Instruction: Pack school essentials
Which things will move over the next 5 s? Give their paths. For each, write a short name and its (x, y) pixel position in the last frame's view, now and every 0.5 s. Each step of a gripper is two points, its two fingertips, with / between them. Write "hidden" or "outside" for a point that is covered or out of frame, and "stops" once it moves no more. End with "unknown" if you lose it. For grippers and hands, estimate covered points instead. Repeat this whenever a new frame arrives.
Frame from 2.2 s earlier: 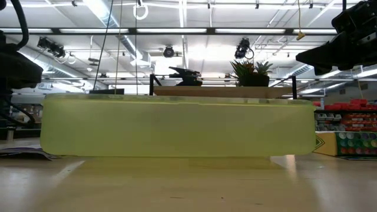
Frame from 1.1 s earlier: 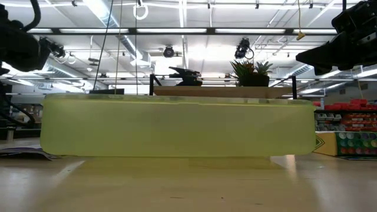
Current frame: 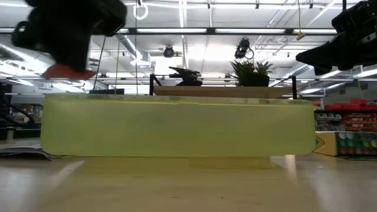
flat red block: (69, 72) (138, 47) hidden hidden hidden hidden hidden hidden hidden hidden hidden
robot's left gripper: (73, 77)/(80, 72) (139, 53)/(146, 44) (169, 72)/(176, 62) (132, 97)/(134, 90) (125, 104)/(123, 101) (127, 106)/(124, 100) (130, 103)/(127, 94) (143, 69)/(144, 63) (138, 41)/(139, 39) (119, 35)/(119, 34) (98, 61)/(96, 55)

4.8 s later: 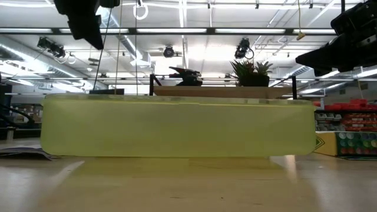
robot's left gripper: (102, 49)/(102, 45) (88, 83)/(80, 74) (80, 107)/(63, 100) (79, 117)/(58, 111) (65, 118)/(29, 111) (70, 131)/(12, 132) (76, 144)/(20, 151) (76, 150)/(23, 162) (76, 151)/(32, 162) (72, 151)/(24, 163) (73, 147)/(31, 157)

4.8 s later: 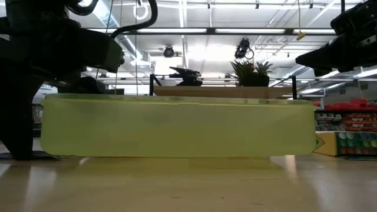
robot's left gripper: (75, 147)/(28, 158) (73, 147)/(35, 156) (72, 135)/(35, 140) (75, 127)/(48, 129) (68, 131)/(40, 136) (76, 134)/(56, 136) (70, 135)/(42, 135) (70, 136)/(35, 135) (47, 135)/outside (66, 137)/(7, 144) (64, 137)/(11, 132)

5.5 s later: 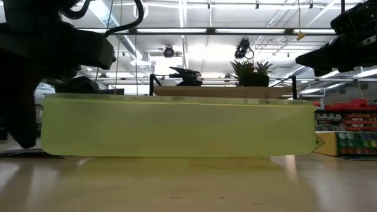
small paper notebook: (27, 153) (27, 156) (27, 156) (28, 156) (31, 155) (31, 156) (24, 155) (15, 151) (19, 155) (22, 158) (22, 158)
robot's left gripper: (74, 140)/(32, 144) (69, 147)/(26, 153) (64, 150)/(26, 156) (63, 150)/(35, 154) (58, 151)/(46, 153) (46, 153)/(43, 153) (38, 152)/(38, 152) (21, 135)/(21, 135) (20, 103)/(19, 103) (29, 108)/outside (8, 133)/outside

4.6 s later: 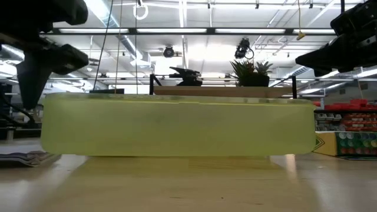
small paper notebook: (22, 158) (22, 158) (22, 158) (22, 158) (21, 156) (19, 156) (15, 158) (13, 159) (13, 158) (10, 140) (6, 119)
robot's left gripper: (32, 107)/outside (17, 113)/outside (38, 116)/outside (59, 127)/(21, 114) (64, 149)/(26, 140) (64, 150)/(30, 141) (64, 151)/(34, 144) (61, 158)/(35, 154) (55, 164)/(45, 164) (50, 151)/(50, 151) (42, 110)/(42, 110)

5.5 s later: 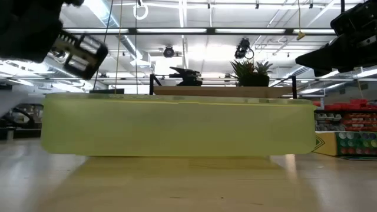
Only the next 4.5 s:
small paper notebook: (2, 97) (32, 2) (132, 34) (156, 93) (129, 121) (109, 130) (105, 125) (105, 152) stops
translucent yellow-green plastic box: (178, 126) (178, 126) (178, 126) (178, 126) (178, 132) (174, 141) (174, 133) stops
robot's left gripper: outside outside outside (185, 49)/(185, 49) (166, 88)/(166, 88) (154, 94)/(154, 94) (156, 98)/(149, 82) (153, 75)/(147, 49) (172, 33)/(170, 18) (167, 16)/(167, 14)
robot's right gripper: (297, 61)/(295, 62) (297, 61)/(295, 62) (297, 61)/(295, 62) (297, 61)/(295, 62) (297, 61)/(295, 62) (297, 61)/(295, 62) (297, 61)/(295, 62) (297, 62)/(295, 63) (295, 61)/(294, 63) (294, 46)/(293, 49)

